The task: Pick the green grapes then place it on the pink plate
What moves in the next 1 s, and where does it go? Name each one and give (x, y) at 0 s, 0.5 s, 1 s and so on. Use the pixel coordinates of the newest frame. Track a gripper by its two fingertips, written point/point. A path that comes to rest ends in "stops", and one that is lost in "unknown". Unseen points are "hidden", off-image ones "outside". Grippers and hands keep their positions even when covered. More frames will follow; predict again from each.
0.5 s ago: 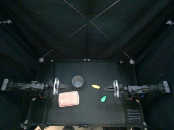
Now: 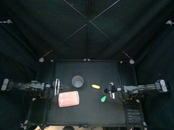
right gripper: (103, 91)/(103, 92) (101, 94)/(102, 99) (104, 96)/(105, 103)

